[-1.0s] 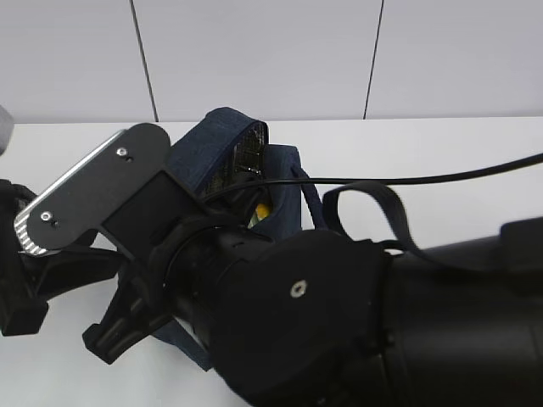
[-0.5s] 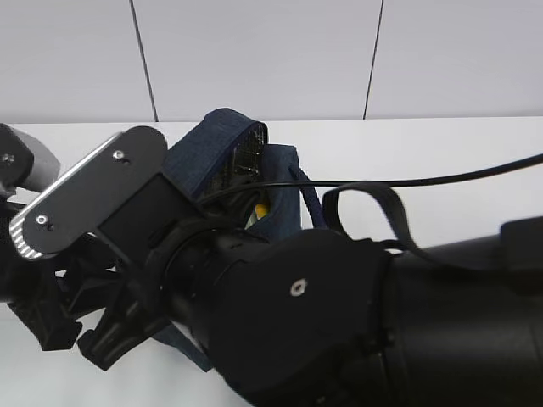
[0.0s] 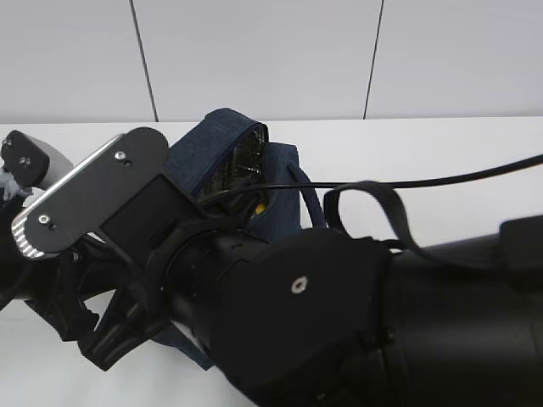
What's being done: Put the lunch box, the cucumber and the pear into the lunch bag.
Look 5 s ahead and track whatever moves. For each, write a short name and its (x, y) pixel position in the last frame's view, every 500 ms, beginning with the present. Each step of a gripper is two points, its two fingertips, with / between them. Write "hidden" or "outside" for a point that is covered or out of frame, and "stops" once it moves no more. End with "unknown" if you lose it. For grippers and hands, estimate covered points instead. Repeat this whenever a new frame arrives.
robot's left gripper: (153, 264)/(153, 266) (153, 263)/(154, 264) (154, 262)/(154, 263) (155, 260)/(155, 261) (154, 267)/(155, 268) (152, 276)/(152, 277) (151, 277)/(152, 277) (151, 276)/(151, 277) (150, 268)/(161, 288) (137, 266)/(155, 296) (80, 248)/(106, 274)
robot's right gripper: (130, 254)/(130, 254) (130, 195)/(130, 195) (164, 148)/(164, 148) (191, 109)/(191, 109) (246, 110)/(246, 110) (252, 90)/(252, 90) (277, 139)/(277, 139) (273, 179)/(273, 179) (260, 140)/(280, 167) (299, 68)/(322, 89) (362, 154)/(397, 155)

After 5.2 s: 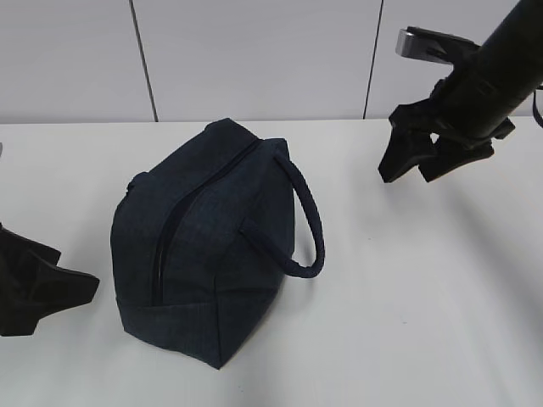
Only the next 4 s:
robot's left gripper: (68, 253)/(95, 275) (46, 230)/(75, 251) outside/(28, 266) outside outside stops
robot's right gripper: (385, 180)/(420, 178) (485, 267)/(528, 255) outside outside outside stops

